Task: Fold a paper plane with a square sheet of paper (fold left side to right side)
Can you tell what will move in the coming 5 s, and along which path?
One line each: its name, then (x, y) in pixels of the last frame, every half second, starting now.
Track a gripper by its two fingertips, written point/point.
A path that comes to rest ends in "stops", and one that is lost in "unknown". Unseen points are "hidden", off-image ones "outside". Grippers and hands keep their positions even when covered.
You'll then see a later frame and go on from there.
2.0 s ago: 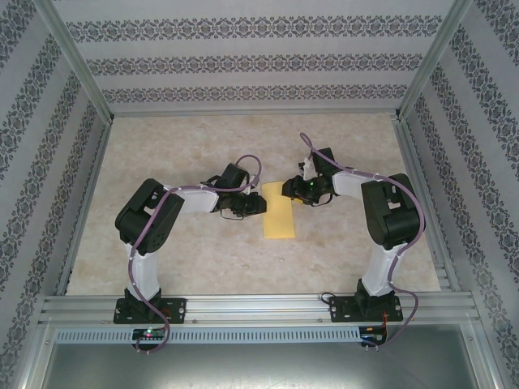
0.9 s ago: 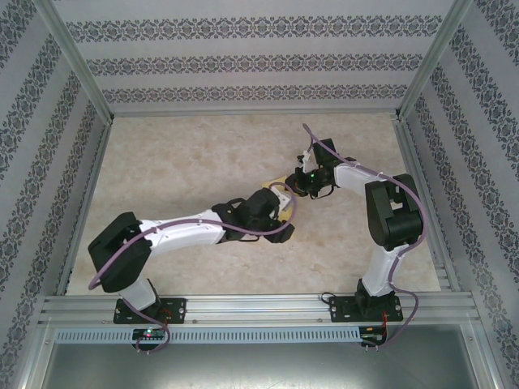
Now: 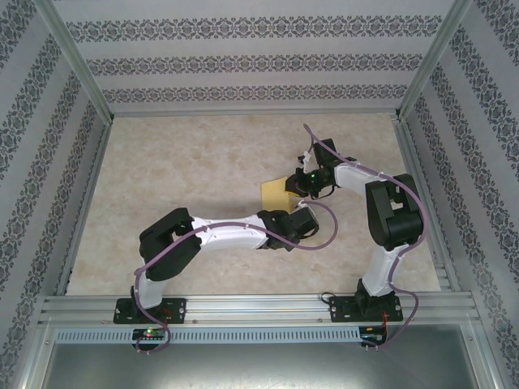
robot's left gripper: (284, 223)/(293, 232) (286, 226)/(286, 226) (276, 217)/(276, 217) (274, 216)/(274, 216) (268, 217)/(269, 217) stops
robot's right gripper: (285, 191)/(286, 191) (284, 187)/(290, 190) (302, 192)/(306, 194) (291, 226)/(291, 226) (289, 235)/(290, 235) (288, 231)/(288, 231) (282, 235)/(282, 235) (286, 236)/(286, 236) stops

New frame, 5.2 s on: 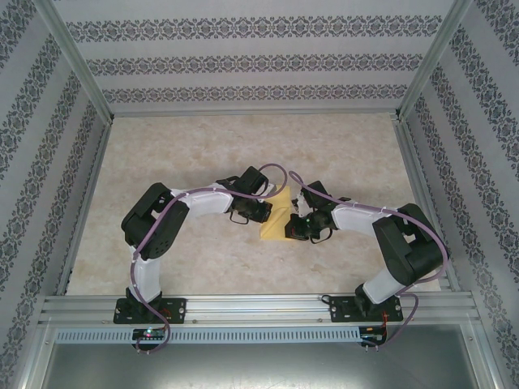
robot's right gripper: (286, 236)/(287, 236) (287, 236)/(287, 236) (287, 236)/(287, 237) (287, 236)/(287, 237) (287, 236)/(287, 236) (287, 235)/(287, 235) (278, 216)/(278, 216) (274, 216)/(274, 216) (275, 216)/(275, 216) (277, 219)/(278, 219) (278, 219)/(278, 219)

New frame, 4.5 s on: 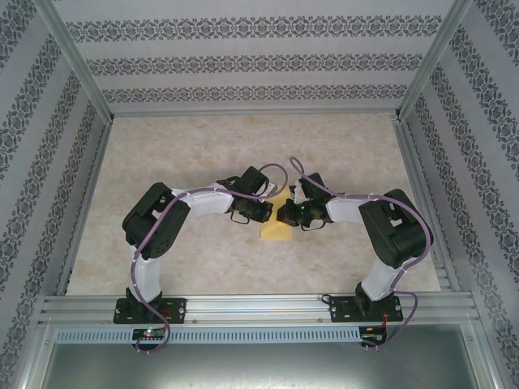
robot's left gripper: (267, 216)/(268, 217) (265, 208)/(271, 211) (269, 221)/(274, 223) (269, 229)/(273, 230) (266, 234)/(270, 234) (266, 235)/(269, 236) stops

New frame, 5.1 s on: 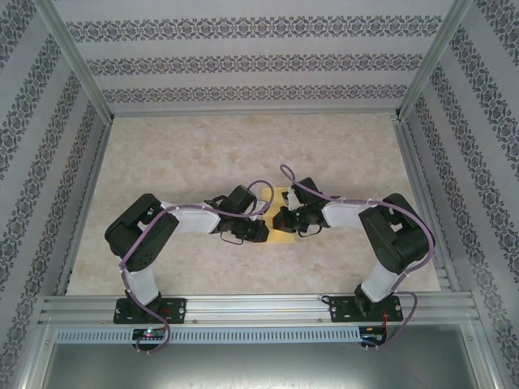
robot's left gripper: (266, 238)/(267, 239) (266, 239)/(268, 239) (266, 238)/(268, 239) (266, 238)/(268, 239) (266, 238)/(269, 238) (280, 227)/(282, 228) (277, 231)/(279, 232) (271, 238)/(273, 238) (269, 243)/(271, 243) (266, 246)/(268, 246) (260, 229)/(264, 230)
robot's right gripper: (273, 227)/(274, 227) (277, 224)/(277, 224) (288, 215)/(289, 215) (287, 206)/(287, 206) (279, 221)/(279, 221) (280, 221)/(280, 221) (280, 221)/(280, 221) (281, 222)/(281, 223) (281, 223)/(281, 223) (281, 222)/(281, 222) (278, 213)/(282, 214)

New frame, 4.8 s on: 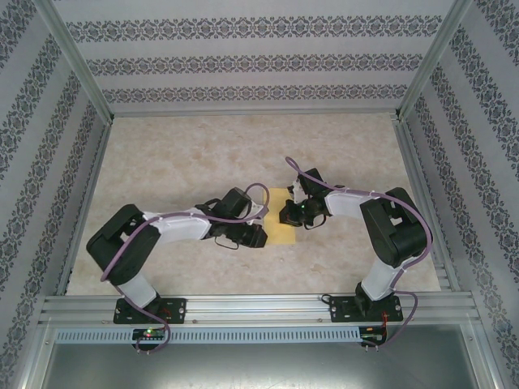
yellow folded paper: (279, 216) (279, 216) (278, 215) (277, 215) (276, 215) (280, 187) (284, 153) (279, 150) (270, 155) (254, 185) (246, 208)
robot's left gripper: (265, 243)/(267, 244) (257, 222)/(265, 223) (268, 219)/(273, 219) (266, 214)/(267, 214) (264, 214)/(264, 214) (254, 211)/(264, 211) (233, 174)/(250, 174) (260, 164)/(266, 167) (263, 167)/(264, 167) (252, 197)/(253, 197) (241, 218)/(241, 218)
robot's right gripper: (281, 222)/(281, 222) (288, 197)/(298, 200) (298, 199)/(312, 204) (290, 201)/(306, 208) (274, 215)/(284, 220) (275, 212)/(275, 212) (288, 161)/(288, 161) (274, 160)/(274, 160) (280, 162)/(282, 157) (327, 168)/(352, 170) (339, 175)/(369, 179)

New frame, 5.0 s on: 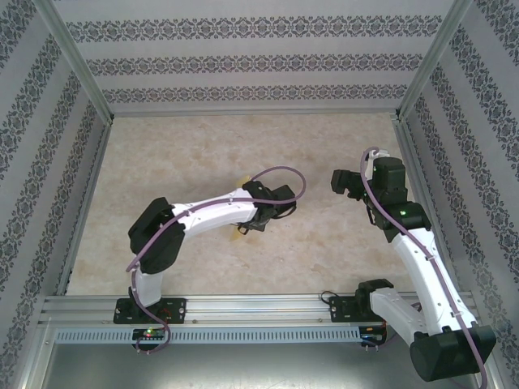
yellow folded paper: (246, 208) (255, 220) (267, 216) (267, 215) (267, 215) (267, 215) (268, 215) stops
robot's left gripper: (241, 218)/(242, 218) (259, 227)/(264, 228) (270, 219)/(283, 219) (237, 210)/(252, 206) (241, 219)/(256, 215) (248, 220)/(261, 215) (253, 219)/(263, 216) (258, 217)/(258, 217) stops
robot's right gripper: (339, 175)/(369, 179) (337, 179)/(367, 183) (323, 187)/(343, 190) (277, 199)/(286, 200) (269, 191)/(278, 192) (271, 194)/(280, 194) (272, 194)/(280, 194) (272, 192)/(285, 191) (267, 231)/(286, 217) (261, 256)/(277, 234) (259, 240)/(263, 234)

